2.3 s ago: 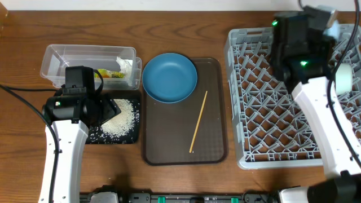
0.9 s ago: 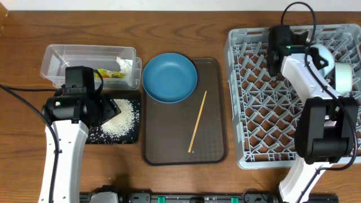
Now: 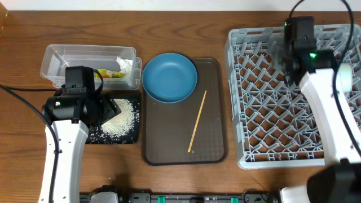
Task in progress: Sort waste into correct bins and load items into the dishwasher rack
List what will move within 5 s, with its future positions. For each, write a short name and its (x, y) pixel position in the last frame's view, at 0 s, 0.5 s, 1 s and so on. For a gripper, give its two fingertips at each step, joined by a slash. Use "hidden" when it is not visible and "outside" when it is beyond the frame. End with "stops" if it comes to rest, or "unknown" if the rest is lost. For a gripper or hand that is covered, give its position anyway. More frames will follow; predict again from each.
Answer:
dark blue plate: (169, 78) (169, 78) (169, 78) (173, 86) (218, 66) (290, 30) (294, 32) (280, 44) hidden hidden (272, 51)
robot's right gripper: (279, 54)/(302, 55) (197, 66)/(214, 62) (195, 81)/(203, 80) (201, 86)/(201, 86) (214, 73)/(214, 73) (310, 25)/(310, 25) (316, 40)/(316, 40) (287, 46)/(290, 45) (271, 62)/(283, 57) (259, 46)/(286, 42) (232, 67)/(256, 60)

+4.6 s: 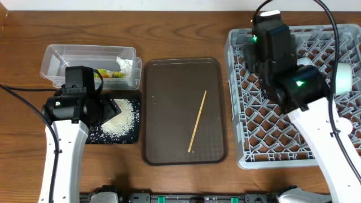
wooden chopstick: (197, 122) (197, 122) (197, 122) (197, 122) (196, 122) (196, 118) (214, 108) (246, 98) (246, 116) (248, 124) (247, 123)
robot's left gripper: (89, 124)/(112, 109) (89, 124)/(112, 109) (89, 124)/(112, 109) (89, 124)/(112, 109) (89, 124)/(112, 109) (89, 124)/(112, 109) (89, 124)/(112, 109) (89, 124)/(112, 109) (89, 124)/(112, 109) (95, 120)/(121, 107) (116, 125)/(146, 123)
robot's right gripper: (253, 48)/(280, 43) (227, 69)/(250, 62) (197, 107)/(215, 103) (183, 127)/(200, 125) (185, 128)/(196, 127) (193, 127)/(193, 127) (218, 105)/(218, 105) (248, 108)/(248, 108) (247, 116)/(249, 115) (243, 108)/(250, 108) (252, 92)/(278, 95)

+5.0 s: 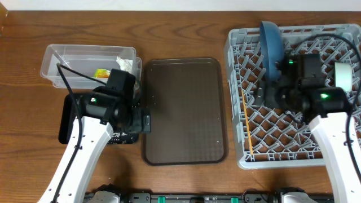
robot's left gripper: (116, 127)/(146, 124) (107, 130)/(139, 127) (96, 136)/(129, 136) stops
robot's right gripper: (254, 94)/(281, 97) (271, 105)/(303, 110) (278, 135)/(312, 140) (277, 142)/(310, 148) (281, 137)/(315, 143) (278, 116)/(310, 120) (265, 115)/(295, 116) (262, 116)/(292, 115) stops

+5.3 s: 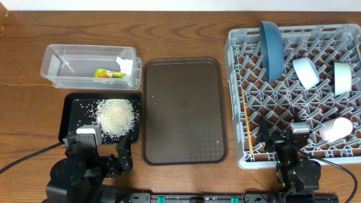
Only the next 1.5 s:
robot's left gripper: (96, 137)/(129, 136) (93, 136)/(124, 131) (97, 115)/(125, 112) (100, 117)/(129, 114)

